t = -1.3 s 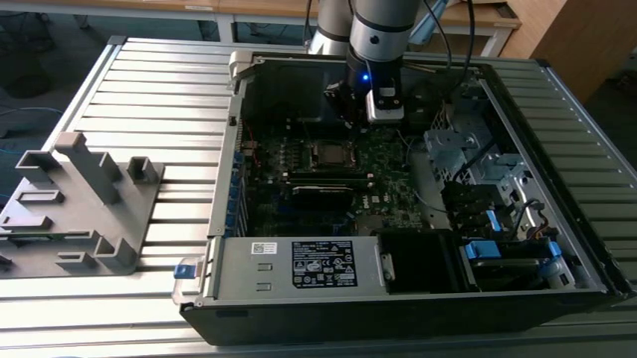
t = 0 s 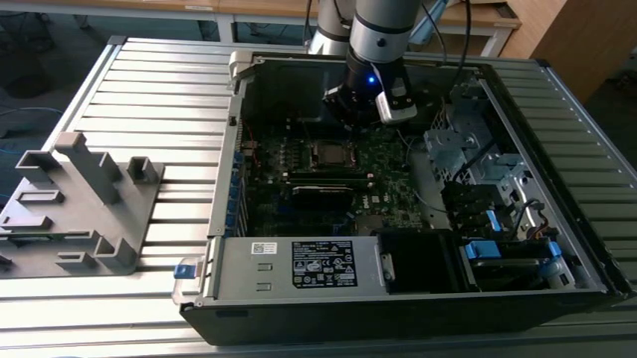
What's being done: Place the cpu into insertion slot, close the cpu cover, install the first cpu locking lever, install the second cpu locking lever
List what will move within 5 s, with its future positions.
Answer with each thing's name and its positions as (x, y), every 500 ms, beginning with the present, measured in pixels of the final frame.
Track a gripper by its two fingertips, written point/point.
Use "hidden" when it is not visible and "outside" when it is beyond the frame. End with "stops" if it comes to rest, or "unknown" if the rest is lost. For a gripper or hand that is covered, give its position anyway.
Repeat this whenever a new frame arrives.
gripper: (353, 141)/(353, 141) (353, 141)/(353, 141) (353, 141)/(352, 141) (352, 141)/(352, 141) (351, 141)/(351, 141) (351, 141)/(351, 141) (349, 141)/(349, 141) (345, 141)/(345, 141) (343, 143)/(343, 143) stops

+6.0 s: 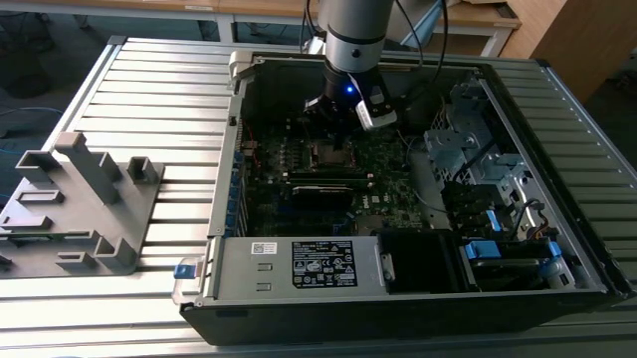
gripper: (337, 149)/(337, 149) (337, 149)/(337, 149) (337, 149)/(337, 149) (336, 149)/(335, 149) (331, 149)/(330, 149) (325, 149)/(325, 149) (322, 150)/(322, 150) stops

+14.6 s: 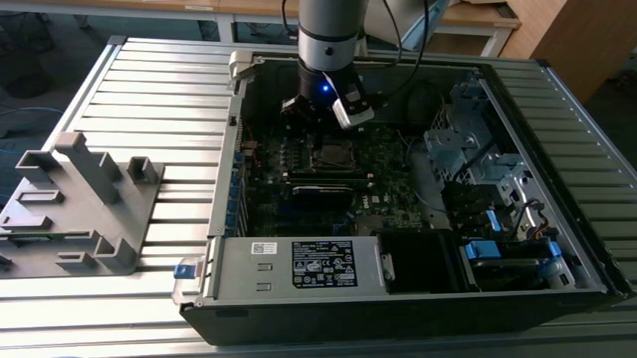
gripper: (318, 148)/(317, 148) (318, 148)/(317, 148) (318, 147)/(317, 147) (318, 145)/(318, 145) (318, 145)/(318, 145) (319, 145)/(319, 145) (324, 145)/(324, 145) (332, 145)/(332, 145) stops

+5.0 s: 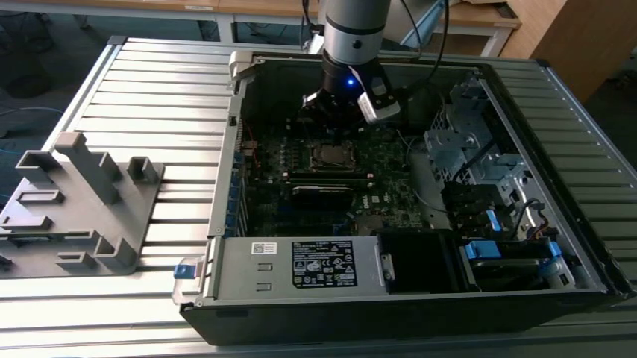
gripper: (336, 144)/(336, 144) (337, 143)/(336, 143) (337, 142)/(336, 142) (337, 142)/(336, 142) (337, 142)/(336, 142) (337, 141)/(337, 141) (338, 138)/(337, 138) (338, 138)/(337, 137) (335, 138)/(335, 138) (326, 138)/(326, 138) (316, 138)/(316, 138)

